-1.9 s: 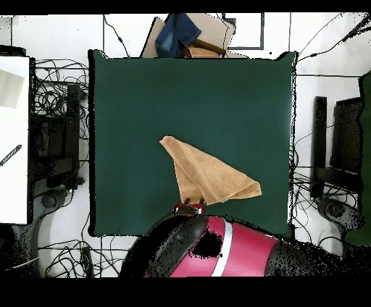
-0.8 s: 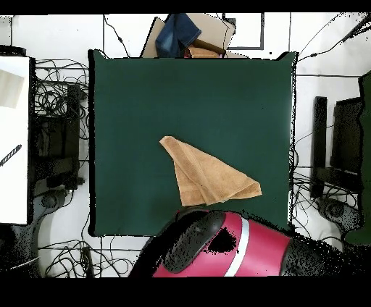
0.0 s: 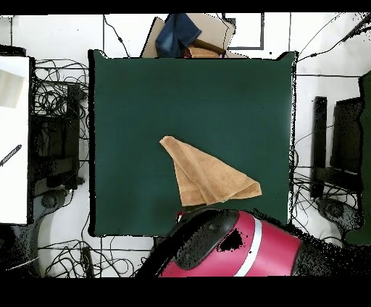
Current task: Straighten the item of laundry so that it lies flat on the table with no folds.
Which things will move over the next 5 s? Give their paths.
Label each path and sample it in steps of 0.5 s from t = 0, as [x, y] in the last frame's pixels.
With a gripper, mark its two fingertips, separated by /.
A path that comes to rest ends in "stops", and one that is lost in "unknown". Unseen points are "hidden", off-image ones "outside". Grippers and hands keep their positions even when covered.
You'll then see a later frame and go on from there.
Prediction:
red and black robot gripper: [184, 214]/[201, 215] [184, 214]/[201, 214] [184, 214]/[201, 215] [184, 214]/[201, 214] [186, 210]/[202, 210] [193, 207]/[208, 208] [196, 205]/[211, 206] [199, 200]/[215, 200] [200, 198]/[215, 199] [201, 196]/[217, 198] [203, 195]/[218, 197]

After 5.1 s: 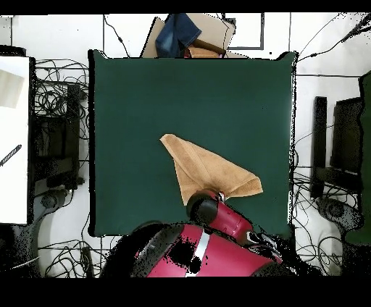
tan towel: [206, 173] [206, 173] [207, 170] [209, 167] [209, 167] [209, 166] [210, 165] [212, 164] stops
red and black robot gripper: [203, 195]/[218, 196] [203, 195]/[218, 196] [204, 191]/[219, 193] [209, 183]/[225, 186] [213, 178]/[228, 180] [217, 173]/[232, 176] [221, 171]/[236, 174] [225, 167]/[240, 171] [229, 169]/[244, 173] [228, 169]/[242, 172] [228, 160]/[243, 164]

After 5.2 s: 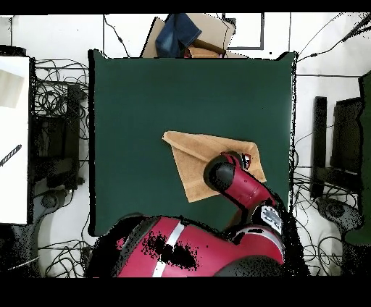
red and black robot gripper: [228, 158]/[243, 161] [236, 149]/[250, 152] [237, 147]/[251, 151] [235, 147]/[250, 150] [231, 145]/[246, 148] [235, 149]/[250, 152] [241, 154]/[256, 157] [243, 159]/[259, 162] [243, 159]/[258, 162] [243, 160]/[258, 163] [242, 164]/[257, 167]

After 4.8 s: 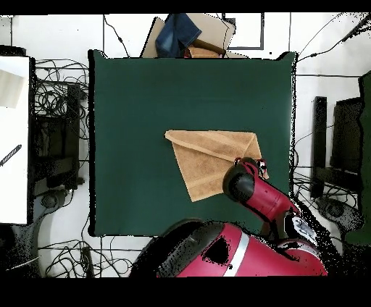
red and black robot gripper: [242, 162]/[257, 165] [240, 166]/[255, 169] [236, 168]/[251, 170] [234, 168]/[249, 170] [232, 169]/[247, 171] [226, 172]/[241, 173] [222, 175]/[237, 177] [222, 176]/[237, 178] stops

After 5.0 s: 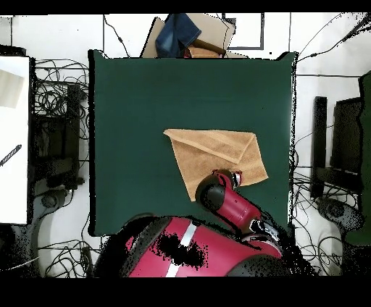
red and black robot gripper: [219, 174]/[234, 177] [215, 172]/[230, 175] [213, 170]/[228, 173] [213, 171]/[228, 174] [213, 171]/[228, 174] [210, 170]/[225, 173] [205, 167]/[220, 171] [204, 165]/[219, 168] [204, 163]/[219, 167] [206, 161]/[221, 165] [207, 158]/[222, 162]

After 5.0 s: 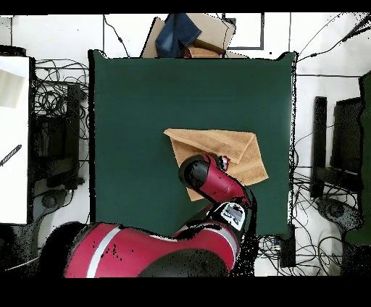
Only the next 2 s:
red and black robot gripper: [208, 158]/[223, 162] [211, 149]/[226, 153] [212, 147]/[227, 151] [216, 148]/[232, 152] [244, 142]/[262, 146]

